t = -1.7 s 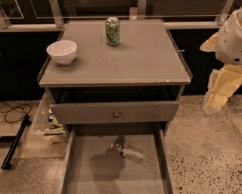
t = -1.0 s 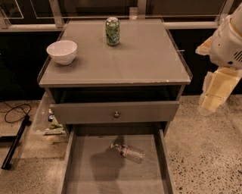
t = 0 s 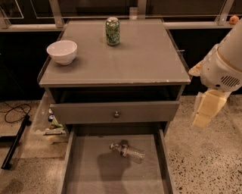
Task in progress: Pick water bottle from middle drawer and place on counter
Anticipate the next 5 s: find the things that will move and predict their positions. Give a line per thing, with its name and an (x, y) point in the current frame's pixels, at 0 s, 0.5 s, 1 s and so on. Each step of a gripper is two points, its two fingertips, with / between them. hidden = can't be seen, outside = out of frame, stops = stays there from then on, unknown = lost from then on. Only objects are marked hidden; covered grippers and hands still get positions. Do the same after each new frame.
robot gripper with yellow fingers: (189, 72)/(196, 128) (181, 91)/(186, 146) (172, 103)/(175, 154) (164, 114)/(164, 162) (161, 126)/(157, 174) (157, 138)/(151, 185) (152, 146)/(145, 192) (150, 149)/(142, 192) (152, 141)/(145, 181) (153, 135)/(145, 172) (150, 135)/(141, 171)

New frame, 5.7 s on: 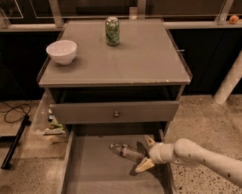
clear plastic water bottle: (128, 152) (128, 152) (128, 152) (128, 152) (128, 152) (134, 149) (140, 146) (147, 140) (154, 128) (162, 118) (170, 111)
robot gripper with yellow fingers: (145, 136)/(137, 171) (142, 137)/(134, 171) (139, 139)/(131, 172) (136, 142)/(130, 166) (133, 146)/(130, 161) (139, 145)/(137, 159) (146, 141)/(144, 155) (154, 135)/(152, 149) (162, 123)/(161, 138) (171, 112)/(169, 128) (180, 104)/(178, 121)

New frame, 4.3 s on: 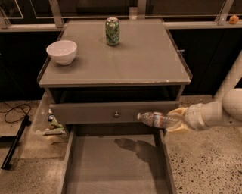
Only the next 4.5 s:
clear plastic water bottle: (159, 120) (168, 113) (176, 106) (171, 96) (164, 81) (155, 65) (147, 52) (145, 52) (145, 53) (146, 54)
robot gripper with yellow fingers: (168, 114)/(166, 130) (177, 107)/(175, 123) (186, 99)/(183, 117) (181, 88)/(180, 106) (173, 71)/(173, 89) (164, 55)/(165, 73) (157, 44)/(157, 61) (155, 44)/(152, 59) (155, 46)/(152, 61) (155, 47)/(151, 61)

